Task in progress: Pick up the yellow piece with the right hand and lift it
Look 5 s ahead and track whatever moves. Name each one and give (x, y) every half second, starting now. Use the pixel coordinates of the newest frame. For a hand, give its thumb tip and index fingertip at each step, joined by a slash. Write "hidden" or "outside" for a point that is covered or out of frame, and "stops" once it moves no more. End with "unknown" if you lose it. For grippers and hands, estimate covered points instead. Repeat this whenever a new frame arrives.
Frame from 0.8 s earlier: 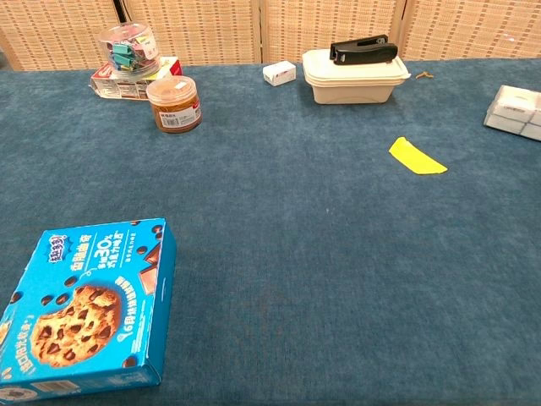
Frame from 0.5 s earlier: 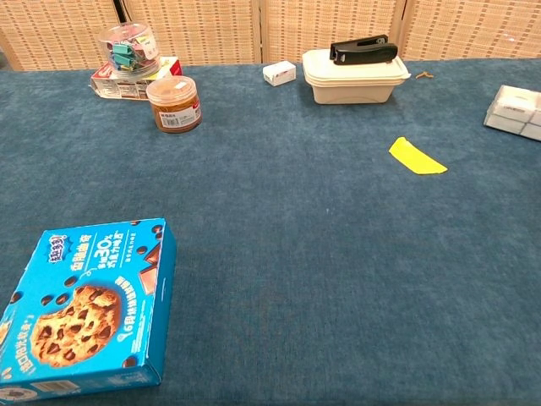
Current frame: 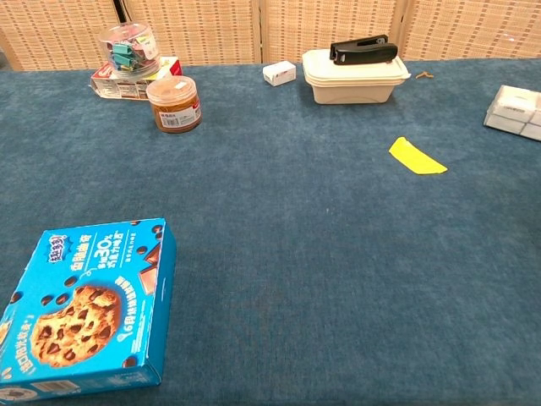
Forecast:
yellow tape strip: (416, 157) (416, 157) (416, 157) (416, 157) (416, 157) (415, 157) (414, 157) (412, 155) (410, 152) (409, 149) (404, 112)
right robot hand: outside (460, 150)/(418, 69) (437, 161)/(397, 96) (430, 169)/(390, 109) (428, 175)/(389, 115) (431, 173)/(394, 116) (431, 169)/(398, 121) (427, 161)/(406, 135) (423, 153)/(414, 146) (421, 147)/(416, 140) (412, 104)/(409, 96)

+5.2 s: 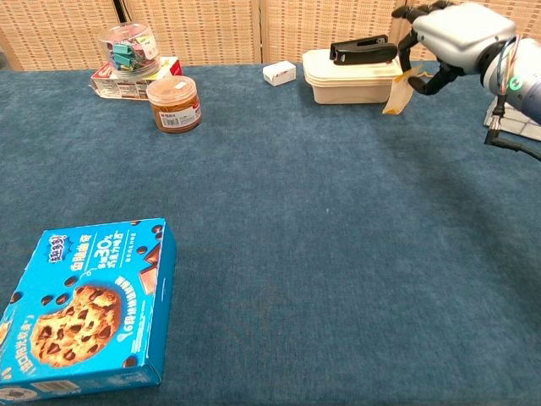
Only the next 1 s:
yellow tape strip: (402, 90) (421, 79) hidden
right robot hand: (410, 80)/(407, 71) (431, 61)/(440, 0) outside

